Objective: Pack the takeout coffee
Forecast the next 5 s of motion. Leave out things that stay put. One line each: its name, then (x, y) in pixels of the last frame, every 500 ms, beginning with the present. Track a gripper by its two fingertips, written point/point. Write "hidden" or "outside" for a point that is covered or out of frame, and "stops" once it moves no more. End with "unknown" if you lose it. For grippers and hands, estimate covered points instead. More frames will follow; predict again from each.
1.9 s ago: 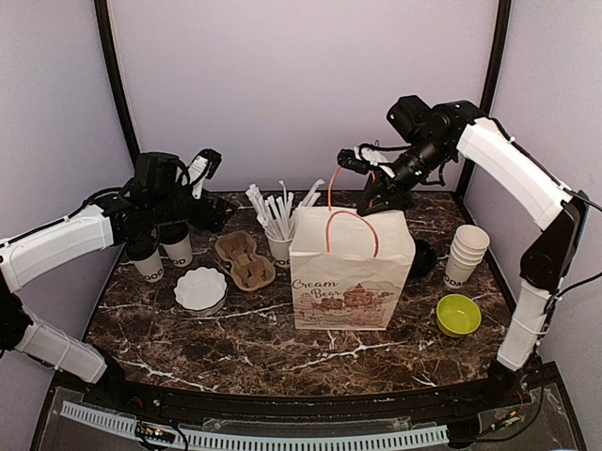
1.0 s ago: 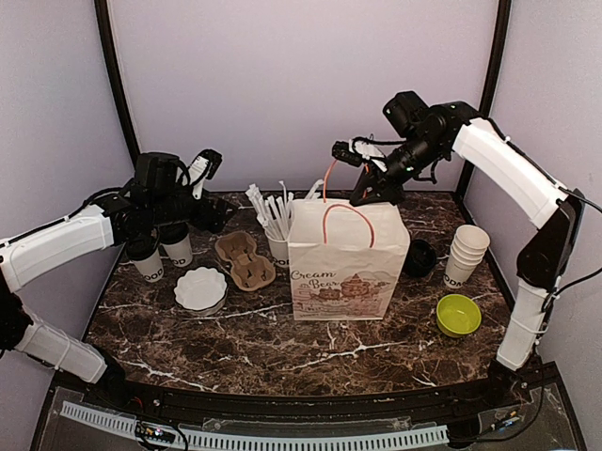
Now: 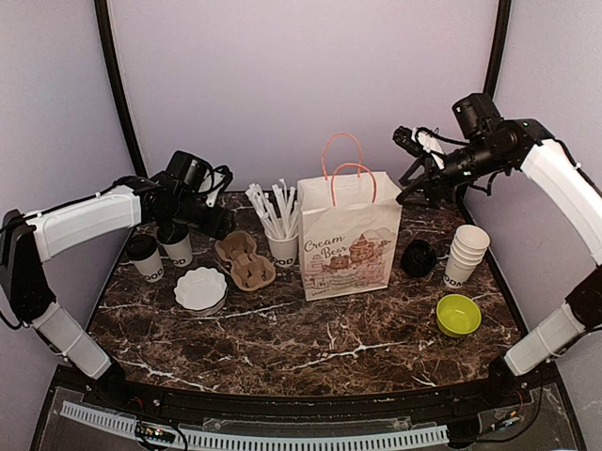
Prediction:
brown cardboard cup carrier: (245, 260) (246, 261) (249, 266) (256, 277) (260, 291) (251, 307) (251, 307) (251, 307) (251, 307) (251, 307) (247, 293)
robot's left gripper: (212, 217)/(234, 227) (225, 240)/(242, 242) (250, 272)/(253, 273) (257, 288)/(260, 288) (253, 314)/(257, 316) (214, 322)/(221, 325) (236, 292)/(255, 302) (241, 295)/(257, 304) (243, 301)/(257, 308) (246, 305)/(257, 310) (247, 301)/(256, 305)
robot's right gripper: (398, 200)/(402, 183) (404, 211)/(409, 193) (403, 217)/(407, 200) (403, 219)/(407, 202) (402, 220)/(406, 203) (400, 222)/(404, 205) (400, 225)/(403, 208) (399, 226)/(403, 209) (399, 225)/(403, 209) (399, 225)/(403, 209) (398, 195)/(402, 178)

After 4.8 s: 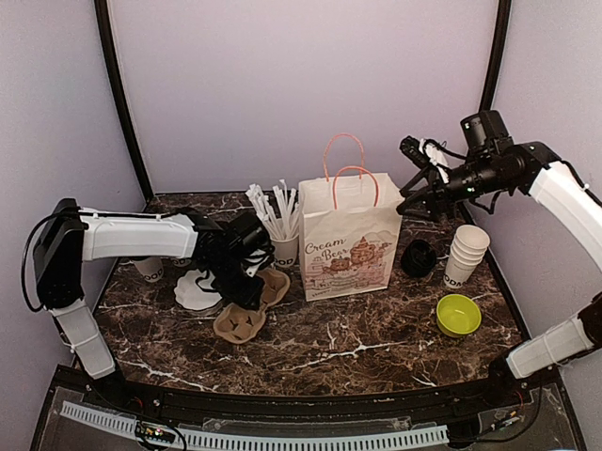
white paper bag with orange handles: (350, 235) (350, 235) (350, 235) (350, 236) (350, 235) (355, 239) (358, 250) (361, 262) (351, 276) (353, 280) (357, 277)
brown cardboard cup carrier: (251, 305) (239, 267) (229, 224) (240, 183) (248, 170) (262, 164) (298, 177) (341, 197) (367, 209) (368, 231) (360, 247)
robot's left gripper: (248, 303)/(257, 307) (236, 287)/(245, 291) (223, 225)/(232, 230) (233, 175)/(240, 179) (240, 167)/(247, 173) (246, 164)/(252, 170) (288, 175)/(291, 184) (337, 199)/(338, 214) (352, 203)/(354, 218) (359, 232)/(359, 247) (351, 247)/(351, 261)
robot's right gripper: (399, 210)/(402, 193) (385, 175)/(389, 159) (354, 164)/(358, 154) (354, 187)/(354, 186) (350, 152)/(364, 137) (354, 157)/(354, 157) (358, 198)/(358, 197) (358, 203)/(358, 203) (364, 207)/(364, 207) (365, 211)/(365, 211) (362, 212)/(361, 211)

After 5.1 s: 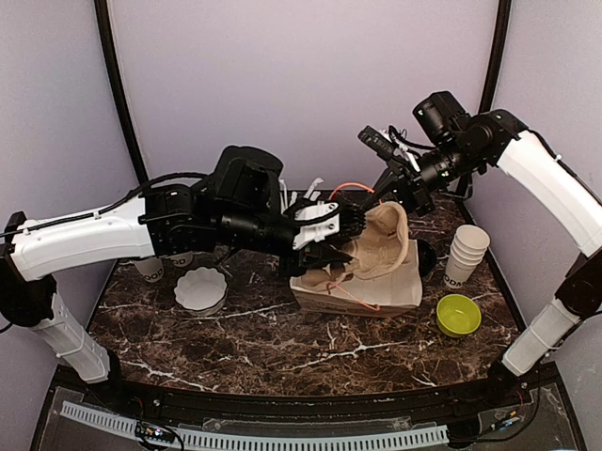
white paper bag with orange handles: (357, 276) (355, 271) (353, 267) (348, 266) (345, 271) (343, 272) (343, 272) (336, 275) (323, 297) (312, 305) (306, 304)
brown cardboard cup carrier: (357, 251) (357, 263) (356, 268) (350, 272) (346, 276) (344, 278) (344, 278) (339, 283) (323, 305) (310, 317) (305, 321)
robot's left gripper: (349, 244)/(349, 258) (348, 259)/(348, 272) (346, 265)/(345, 277) (342, 265)/(343, 277) (338, 271)/(338, 283) (336, 272)/(337, 284) (336, 272)/(336, 284) (332, 275)/(332, 287) (320, 291)/(320, 304) (306, 310)/(307, 323) (301, 312)/(302, 323)
robot's right gripper: (362, 212)/(362, 212) (360, 208)/(360, 207) (355, 198)/(355, 198) (355, 197)/(355, 197) (367, 184)/(366, 174) (374, 183)/(378, 177) (360, 229)/(364, 227) (344, 266)/(348, 263) (336, 302)/(336, 299) (352, 284)/(353, 281) (368, 258)/(370, 254)

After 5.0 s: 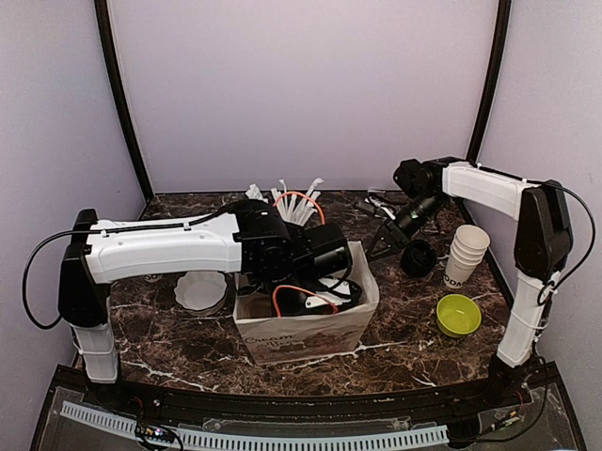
white paper bag with orange handles: (306, 303) (295, 297) (294, 295) (293, 295) (291, 294) (292, 295) (293, 295) (293, 295) (295, 299) (310, 328) (309, 332)
robot's left gripper: (299, 312)/(300, 324) (292, 317)/(294, 328) (292, 318)/(295, 335) (300, 287)/(306, 314) (304, 226)/(313, 253) (200, 157)/(224, 190) (146, 192)/(180, 204) (162, 191)/(195, 202) (178, 197)/(208, 209) stops
robot's right gripper: (368, 259)/(370, 254) (367, 261)/(369, 257) (367, 262)/(369, 258) (371, 260)/(373, 255) (381, 235)/(382, 228) (347, 200)/(341, 181) (294, 229)/(293, 219) (305, 209)/(303, 193) (289, 213)/(290, 207) (307, 277)/(307, 276) (314, 301)/(314, 300)

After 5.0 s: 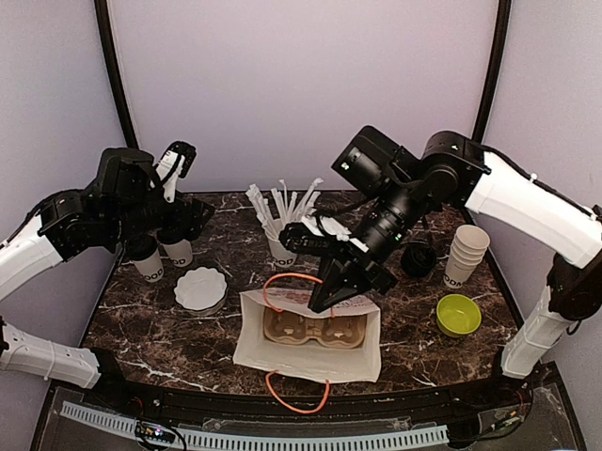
white paper bag with orange handles: (309, 335) (318, 276) stops
white coffee cup with black lid: (146, 257) (146, 257) (146, 257) (146, 257) (146, 257) (146, 257) (146, 257) (146, 257) (145, 258) (156, 247) (186, 215)
robot's left gripper: (182, 196)/(213, 209) (142, 206)/(174, 210) (122, 224)/(154, 223) (123, 239)/(150, 237) (126, 241)/(153, 239) (126, 244)/(153, 241) (129, 244)/(155, 242) (129, 244)/(155, 243) (129, 245)/(153, 245) (128, 220)/(153, 221) (147, 189)/(172, 191)
robot's right gripper: (314, 308)/(314, 307) (322, 219)/(323, 208) (375, 190)/(382, 168) (383, 212)/(392, 191) (381, 218)/(389, 197) (381, 220)/(388, 199) (381, 221)/(387, 199) (381, 221)/(387, 199) (381, 221)/(387, 199) (383, 194)/(387, 170) (336, 204)/(340, 188)

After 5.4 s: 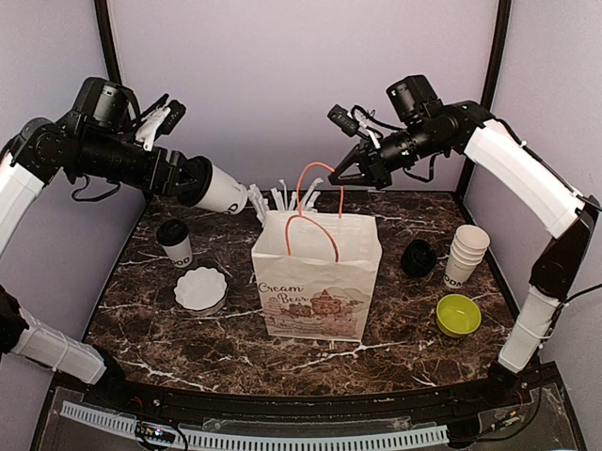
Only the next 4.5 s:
white paper bag with orange handles: (316, 274) (317, 279) (319, 293) (321, 299) (320, 314) (320, 329) (319, 341) stops
brown cardboard cup carrier: hidden hidden (317, 311) (318, 313) hidden (318, 318) (318, 325) stops
white coffee cup with black lid: (213, 187) (263, 187) (277, 243) (294, 296) hidden hidden (299, 334) (293, 333) stops
robot's left gripper: (180, 176)/(202, 182) (222, 167)/(234, 184) (241, 214)/(253, 248) (278, 271)/(290, 314) (298, 293)/(303, 337) (298, 301)/(299, 344) (298, 319)/(296, 359) (292, 315)/(290, 353) (290, 309)/(291, 346) (287, 313)/(287, 349)
robot's right gripper: (331, 181)/(331, 181) (319, 214)/(319, 214) (333, 218)/(333, 218) (330, 227)/(329, 226) (347, 252)/(341, 245) (360, 213)/(353, 196) (338, 246)/(338, 233) (328, 255)/(332, 245) (327, 267)/(331, 259) (325, 276)/(330, 269)

